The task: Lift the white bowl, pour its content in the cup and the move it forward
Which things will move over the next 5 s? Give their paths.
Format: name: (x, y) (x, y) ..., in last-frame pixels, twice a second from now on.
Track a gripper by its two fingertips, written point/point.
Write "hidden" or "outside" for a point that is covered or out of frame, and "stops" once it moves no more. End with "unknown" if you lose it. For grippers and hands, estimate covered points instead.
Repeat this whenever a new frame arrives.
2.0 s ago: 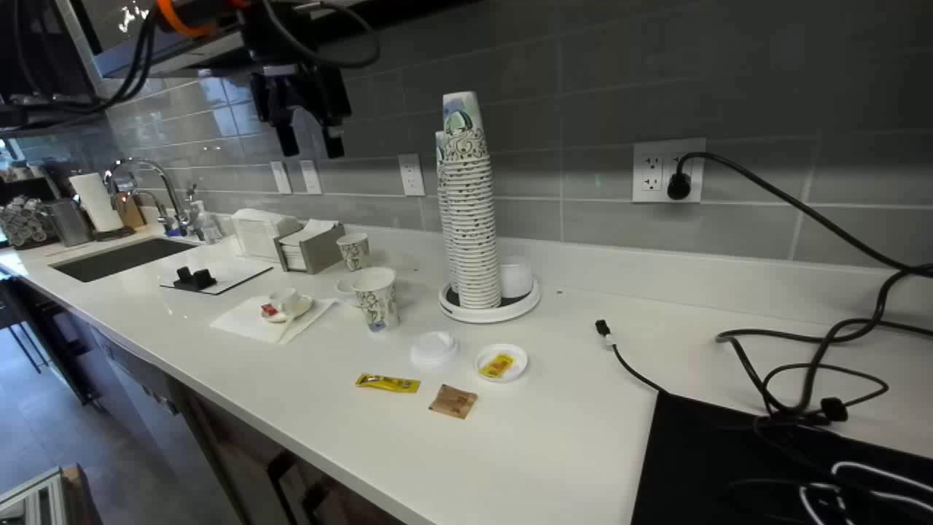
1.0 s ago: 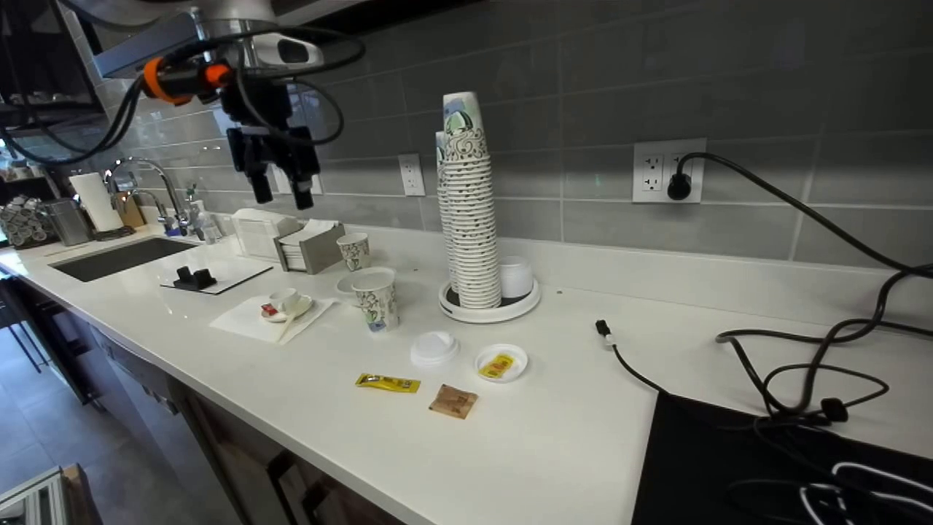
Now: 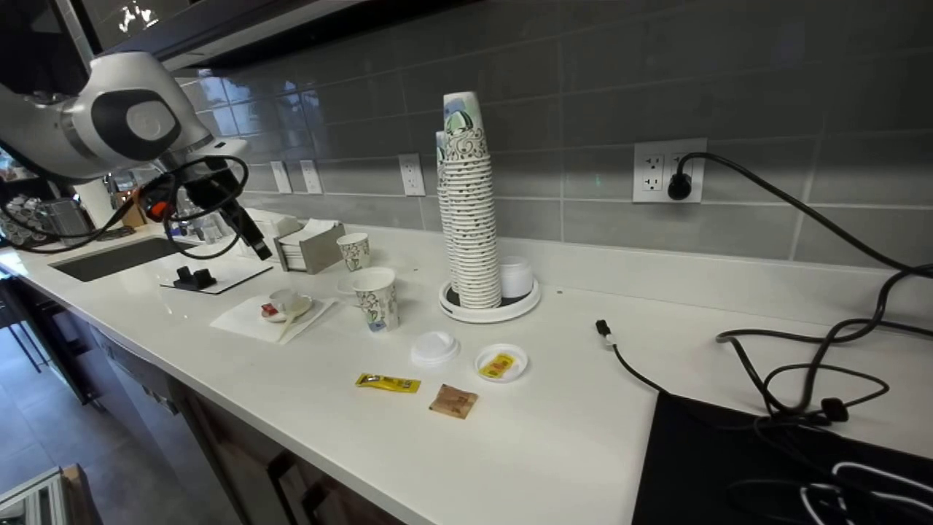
gripper: (266, 257)/(253, 244) (293, 244)/(281, 237) (295, 245)/(283, 238) (299, 249)/(289, 246) (308, 272)/(299, 271) (329, 264)/(321, 264) (343, 268)/(333, 270) (353, 275)/(343, 278) (354, 279)/(349, 281) stops

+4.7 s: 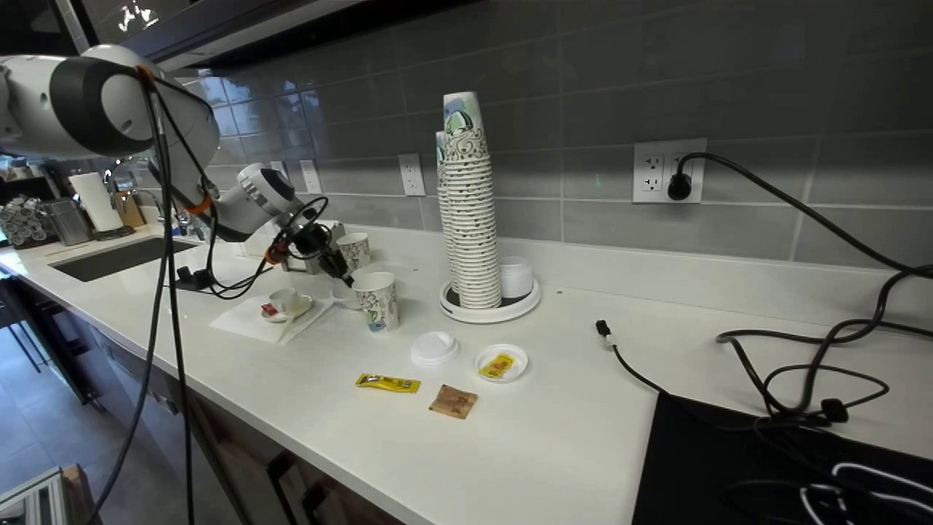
white bowl: (360, 287) (348, 270) (337, 253) (339, 241) (342, 241) (341, 241) (340, 242) (341, 241) (345, 239) (353, 238) (355, 237)
gripper: (353, 284)/(352, 285) (347, 277)/(346, 278) (332, 252)/(332, 252) (335, 236)/(335, 236) (335, 235)/(334, 236) (336, 241)/(336, 241) (332, 232)/(331, 231) (333, 227)/(333, 226) (338, 220)/(337, 218) (347, 216)/(347, 214) (348, 215)/(347, 214)

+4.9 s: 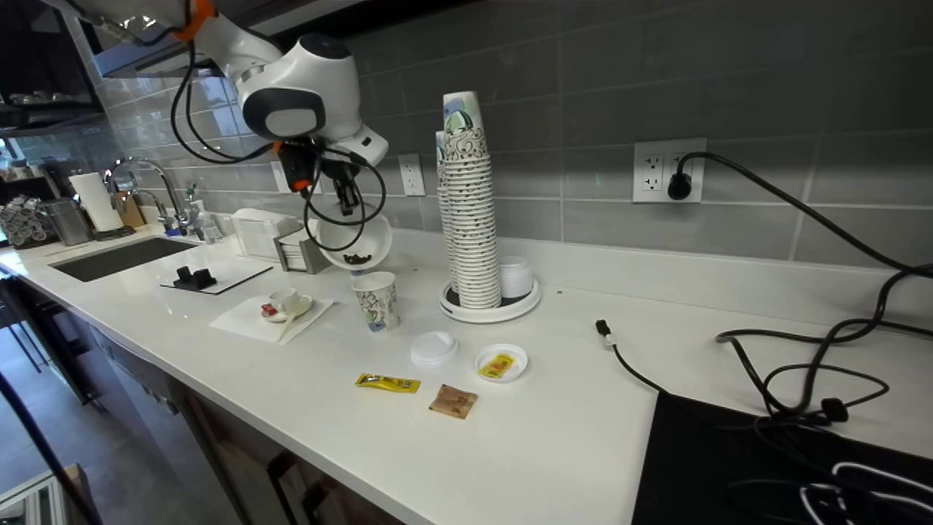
white bowl: (354, 238) (357, 235) (359, 231) (361, 226) (363, 219) (354, 221) (349, 224) (346, 227) (350, 233) (354, 238) (357, 239)
gripper: (348, 215)/(347, 214) (348, 215)/(347, 214) (358, 211)/(357, 209) (359, 202)/(359, 200) (364, 197)/(364, 195) (357, 196)/(357, 193) (349, 197)/(349, 194) (349, 198)/(349, 196) (354, 200)/(354, 197) (355, 208)/(356, 205) (362, 207)/(363, 204)

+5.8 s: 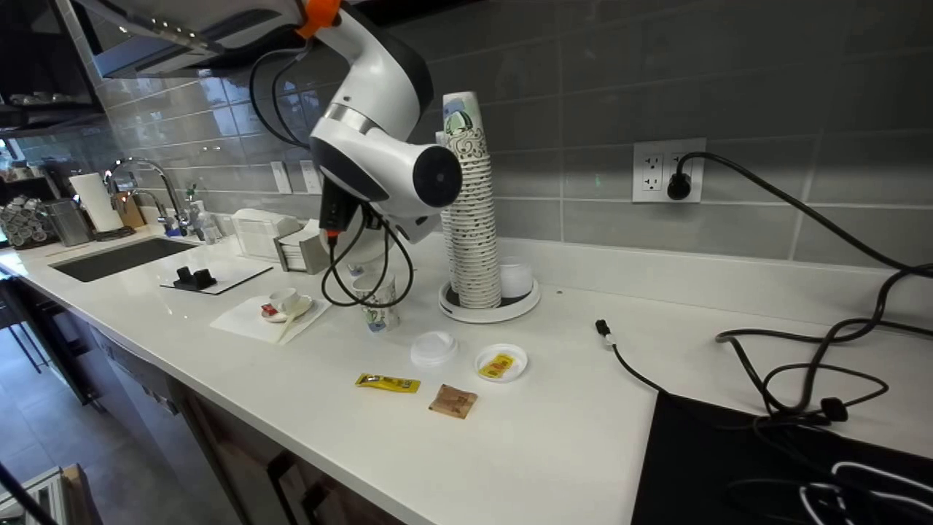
white bowl: (360, 242) (365, 237) (370, 232) (357, 228) (344, 225) (331, 221) (309, 222) (298, 245) (295, 270) (288, 292) (281, 315)
gripper: (363, 203)/(363, 200) (368, 194)/(368, 192) (370, 189)/(371, 186) (373, 193)/(374, 190) (355, 188)/(355, 185) (324, 182)/(324, 180) (295, 197)/(293, 195) (279, 228)/(278, 227) (287, 258)/(286, 257) (287, 262)/(286, 261) (281, 291)/(281, 290)

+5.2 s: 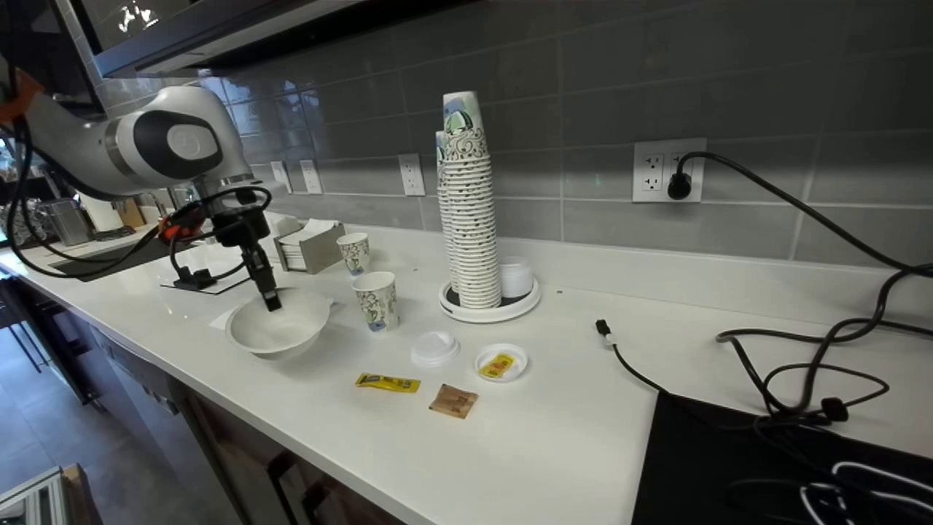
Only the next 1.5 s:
white bowl: (278, 324) (285, 340) (303, 350) (304, 355)
gripper: (276, 307)/(276, 306) (278, 326)/(278, 325) (291, 336)/(290, 336) (296, 332)/(286, 328)

